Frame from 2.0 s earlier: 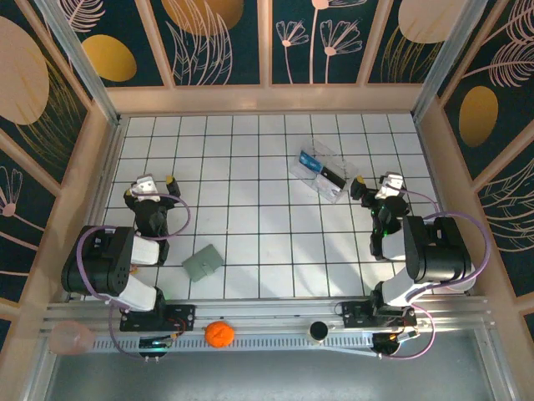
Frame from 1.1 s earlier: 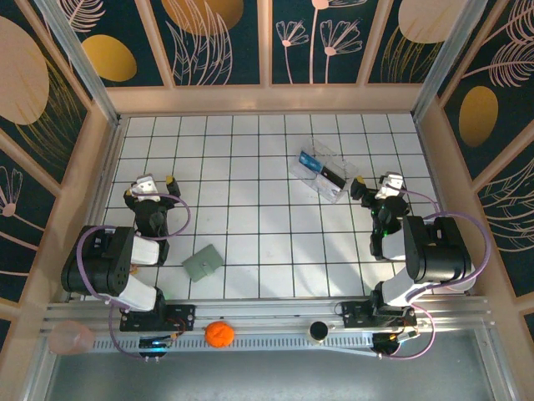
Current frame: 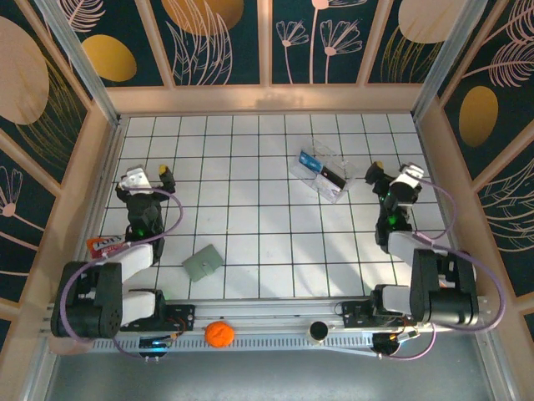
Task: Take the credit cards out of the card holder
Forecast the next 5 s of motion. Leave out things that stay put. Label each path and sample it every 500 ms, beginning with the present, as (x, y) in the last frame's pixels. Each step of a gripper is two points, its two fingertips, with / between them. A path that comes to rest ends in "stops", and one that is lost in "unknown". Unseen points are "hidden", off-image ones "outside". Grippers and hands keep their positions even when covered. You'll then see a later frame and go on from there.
clear plastic card tray: (323, 170) (323, 170) (323, 170) (322, 171) (321, 172) (297, 178) (276, 180) (269, 180) stops
robot's left gripper: (129, 177)/(159, 167) (134, 183)/(152, 164) (171, 183)/(181, 173) (175, 188)/(186, 178) (176, 189)/(187, 179) (178, 190)/(189, 181) (178, 192)/(189, 182) (179, 193)/(191, 184) (177, 196)/(190, 185) (175, 201)/(188, 189) (175, 205)/(188, 194)
robot's right gripper: (380, 164)/(407, 177) (379, 159)/(396, 177) (354, 172)/(365, 180) (350, 166)/(360, 174) (348, 169)/(355, 174) (325, 171)/(331, 174) (298, 168)/(304, 169) (288, 166)/(303, 169) (268, 182)/(286, 179) (217, 256)/(231, 245) (213, 260)/(224, 252)

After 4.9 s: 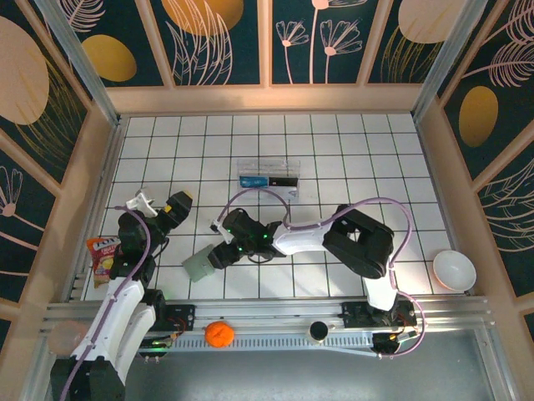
green card holder: (203, 263) (201, 265) (214, 264) (239, 254) (245, 247) (251, 240) (256, 235) (249, 223) (241, 219) (238, 216) (236, 217)
robot's left gripper: (175, 205)/(187, 193) (175, 207)/(188, 195) (185, 211)/(197, 201) (219, 219)/(229, 218) (243, 229)/(251, 232) (252, 231)/(255, 234) (253, 228)/(255, 229) (245, 217)/(246, 217) (233, 213)/(234, 213) stops
robot's right gripper: (212, 259)/(224, 250) (214, 260)/(219, 256) (228, 254)/(228, 254) (252, 246)/(252, 246) (259, 243)/(259, 243) (269, 228)/(269, 228) (268, 223)/(268, 223) (264, 207)/(276, 205) (243, 207)/(257, 207) (240, 213)/(252, 212) (244, 213)/(244, 213)

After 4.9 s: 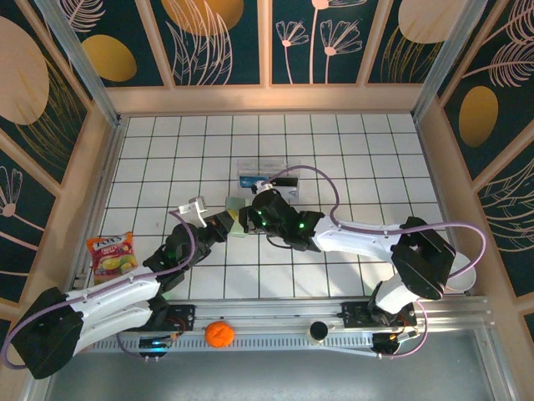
green card holder: (236, 216) (238, 218) (245, 228) (253, 238) (250, 235) (246, 231) (244, 229) (252, 237) (263, 243) stops
robot's left gripper: (230, 212)/(231, 211) (231, 213)/(232, 212) (234, 214)/(235, 213) (245, 232)/(247, 232) (239, 230)/(240, 229) (237, 224)/(238, 223) (237, 222)/(237, 221) (240, 233)/(245, 231) (234, 235)/(245, 229) (229, 233)/(243, 227) (235, 233)/(245, 231)
robot's right gripper: (242, 214)/(245, 213) (246, 214)/(246, 214) (265, 219)/(265, 219) (276, 238)/(276, 238) (265, 237)/(280, 236) (257, 227)/(271, 227) (262, 228)/(265, 228) (275, 236)/(275, 236) (283, 236)/(283, 236) (263, 225)/(263, 225) (305, 242)/(305, 242)

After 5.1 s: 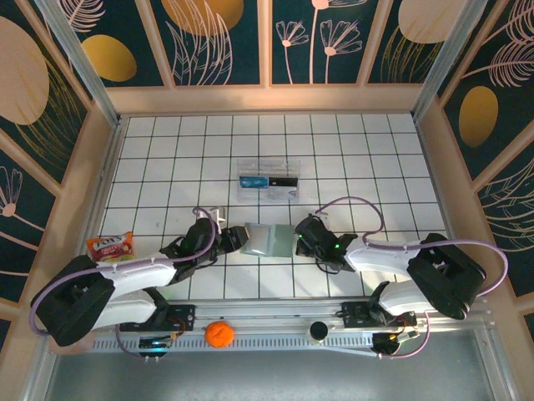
robot's left gripper: (237, 234)/(246, 232) (240, 233)/(249, 230) (239, 230)/(249, 228) (235, 234)/(249, 230) (243, 235)/(256, 232) (248, 233)/(255, 231) (251, 232)/(251, 232) (249, 233)/(249, 233) (246, 236)/(246, 236) stops
robot's right gripper: (304, 241)/(305, 242) (301, 226)/(312, 227) (271, 233)/(272, 233) (283, 240)/(284, 240) (283, 238)/(283, 238) (282, 238)/(283, 238) (282, 237)/(282, 237) (271, 229)/(282, 229) (251, 235)/(267, 233) (252, 235)/(267, 233) (255, 236)/(272, 234)

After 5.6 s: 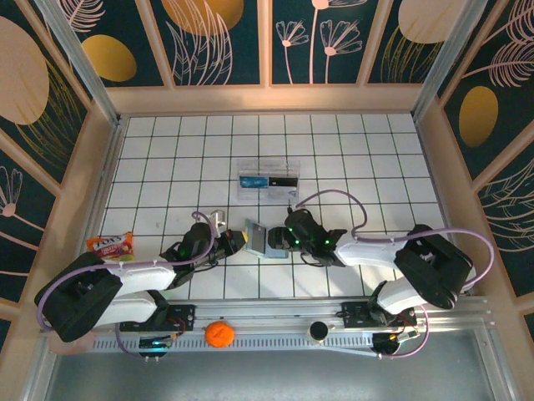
robot's left gripper: (245, 236)/(246, 236) (243, 241)/(244, 240) (227, 242)/(238, 237) (241, 241)/(246, 240) (250, 235)/(252, 235) (245, 238)/(245, 238) (244, 239)/(244, 239) (244, 239)/(244, 239) (243, 237)/(244, 237) (248, 240)/(248, 240) (248, 240)/(249, 240)
robot's right gripper: (272, 236)/(290, 236) (290, 227)/(299, 228) (266, 235)/(272, 235) (272, 247)/(276, 247) (266, 237)/(271, 237) (263, 237)/(268, 237) (263, 236)/(267, 237) (266, 238)/(266, 238) (270, 237)/(275, 238) (264, 240)/(270, 241) (265, 239)/(269, 240)

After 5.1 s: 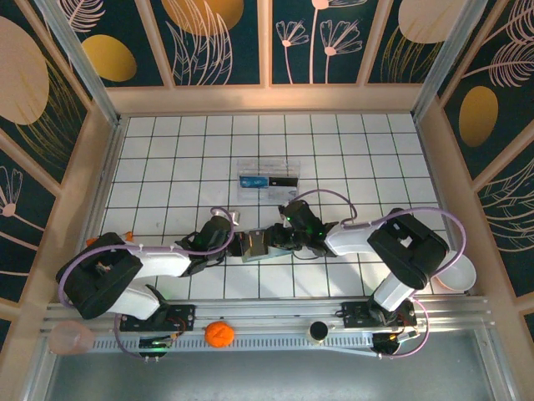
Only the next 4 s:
black credit card: (259, 243) (265, 240) (272, 236) (271, 242) (268, 243) (267, 243) (266, 243) (266, 242) (274, 237)
robot's right gripper: (264, 239)/(268, 240) (270, 239)/(270, 239) (278, 233)/(278, 233) (281, 239)/(281, 239) (271, 239)/(275, 239) (284, 232)/(291, 233) (269, 238)/(275, 239) (269, 242)/(274, 242) (275, 238)/(275, 238)

